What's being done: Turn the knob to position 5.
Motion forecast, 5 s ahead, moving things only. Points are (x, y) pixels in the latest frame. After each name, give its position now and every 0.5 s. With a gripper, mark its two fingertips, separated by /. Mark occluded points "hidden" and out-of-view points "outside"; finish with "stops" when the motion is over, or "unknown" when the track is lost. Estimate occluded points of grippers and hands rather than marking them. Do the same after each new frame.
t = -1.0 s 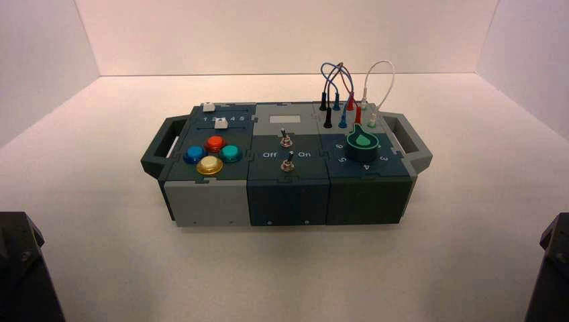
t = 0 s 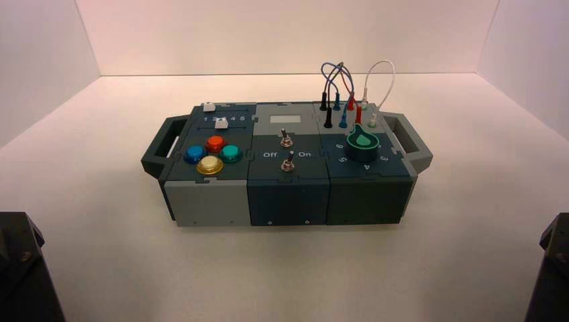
robot's left gripper: outside (200, 33)/(200, 33) (201, 45)/(201, 45) (196, 39)/(197, 39) (197, 39)/(197, 39) (202, 47)/(202, 47) stops
robot's right gripper: outside (469, 33)/(469, 33) (427, 89)/(428, 89) (396, 104)/(396, 104) (371, 123)/(372, 122) (363, 121)/(363, 121) (345, 129)/(345, 129) (338, 133)/(338, 133) (334, 137)/(334, 137) (334, 137)/(335, 137) (321, 117)/(321, 117)

